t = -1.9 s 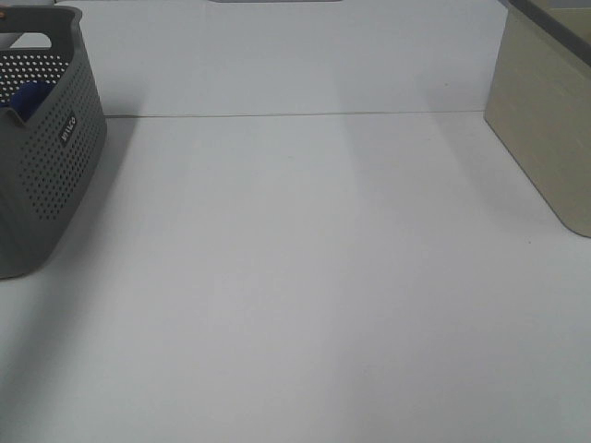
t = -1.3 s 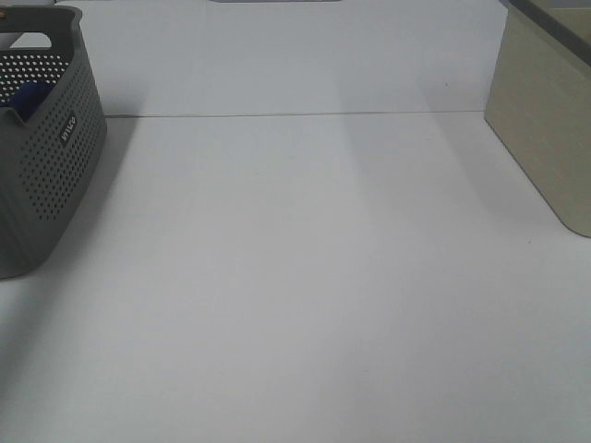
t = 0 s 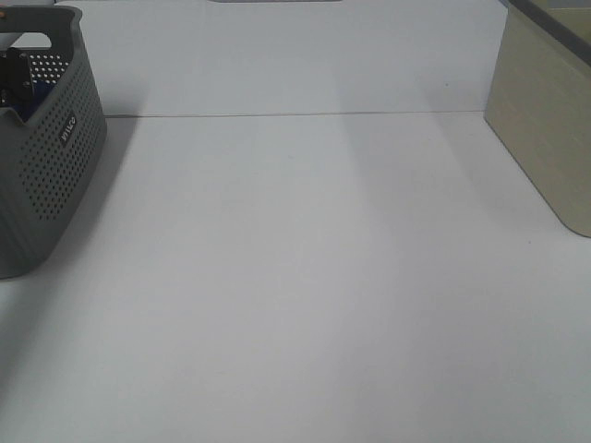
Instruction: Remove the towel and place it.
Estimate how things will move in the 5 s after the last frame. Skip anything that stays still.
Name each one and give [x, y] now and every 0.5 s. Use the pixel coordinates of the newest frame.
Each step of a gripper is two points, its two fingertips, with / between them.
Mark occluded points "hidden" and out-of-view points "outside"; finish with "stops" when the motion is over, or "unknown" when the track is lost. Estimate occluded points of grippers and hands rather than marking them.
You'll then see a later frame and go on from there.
blue towel: [28, 100] [28, 100] [28, 100] [25, 96] [40, 94] [90, 101] [141, 109] [178, 110] [198, 103] [218, 96] [228, 92]
right gripper: outside outside outside outside outside outside outside outside outside [371, 145]/[401, 107] [354, 148]/[382, 113]

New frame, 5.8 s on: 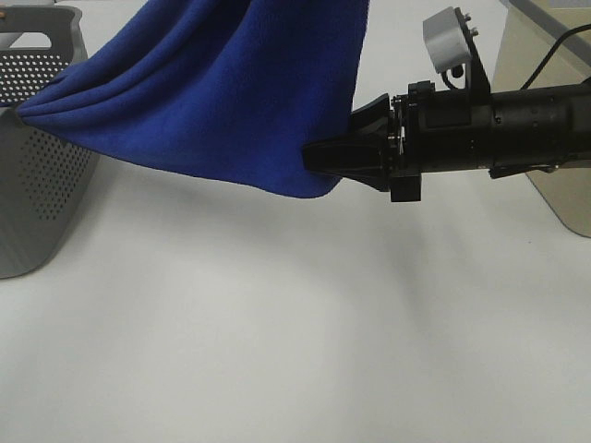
blue towel: [230, 92] [233, 90] [241, 88] [263, 79] [319, 69] [375, 106] [347, 90] [323, 78] [303, 72] [284, 66] [285, 68]
right gripper: [303, 157]/[325, 131] [309, 150]/[319, 142] [325, 143]/[333, 136] [380, 112]/[387, 103] [460, 30]/[464, 22] outside outside outside outside outside outside

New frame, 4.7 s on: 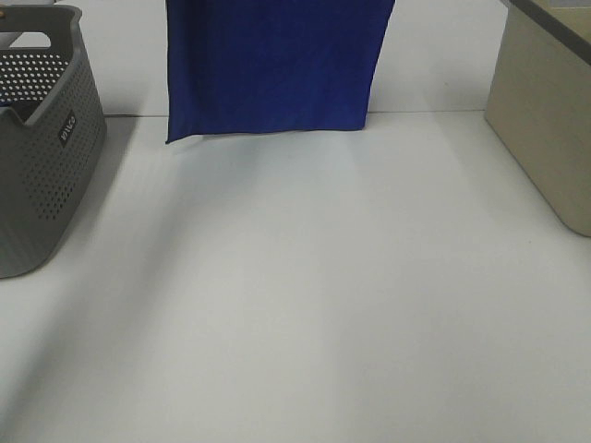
blue towel: [274, 64] [294, 72] [314, 80] [322, 81] [313, 81] [303, 81] [298, 85] [285, 119] [283, 194] [293, 291] [295, 313]
left gripper: outside outside outside outside outside outside outside [44, 126]/[55, 113] [35, 221]/[47, 207] [18, 400]/[32, 383] outside
right gripper: outside outside outside outside outside outside outside [517, 90]/[530, 105] [513, 191]/[527, 206] [506, 379]/[521, 395] outside

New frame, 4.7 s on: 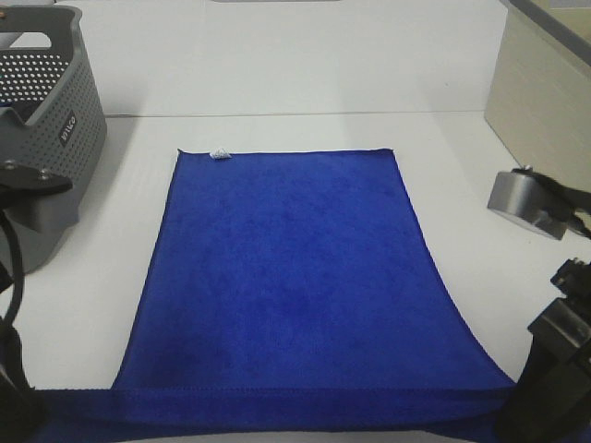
left gripper: [30, 436]/[44, 423] outside outside outside outside outside outside outside outside [138, 251]/[199, 290] [142, 157]/[203, 176]
right gripper: [499, 430]/[513, 440] outside outside outside outside outside outside outside outside [431, 292]/[490, 275] [434, 152]/[495, 151]

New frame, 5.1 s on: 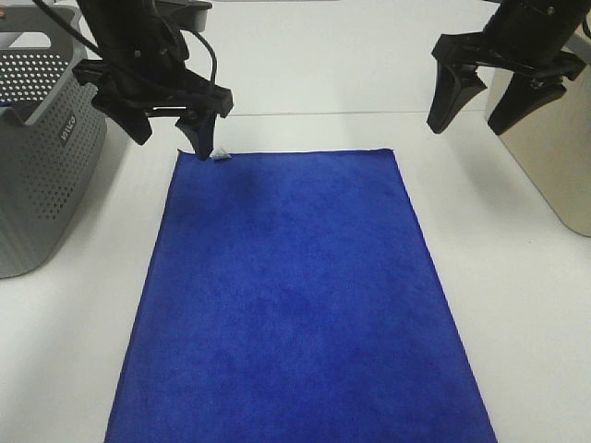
blue towel: [295, 313] [295, 313] [295, 313] [295, 313] [295, 313] [295, 313] [295, 313] [295, 313] [292, 305] [288, 297] [285, 291]
left gripper: [142, 144]/[204, 160] [159, 151]/[213, 159] [163, 168]/[213, 170] [148, 173]/[198, 175] [140, 176]/[189, 178] [149, 177]/[197, 177] [175, 176]/[210, 177] [208, 173]/[226, 176] [220, 150]/[234, 150] [232, 127]/[242, 124] [241, 110]/[248, 105]
right gripper: [435, 132]/[496, 133] [408, 115]/[461, 119] [395, 125]/[442, 131] [391, 141]/[436, 151] [388, 153]/[430, 166] [383, 154]/[425, 167] [372, 158]/[406, 167] [359, 162]/[381, 165] [364, 137]/[381, 143] [368, 113]/[381, 121] [371, 95]/[381, 105]

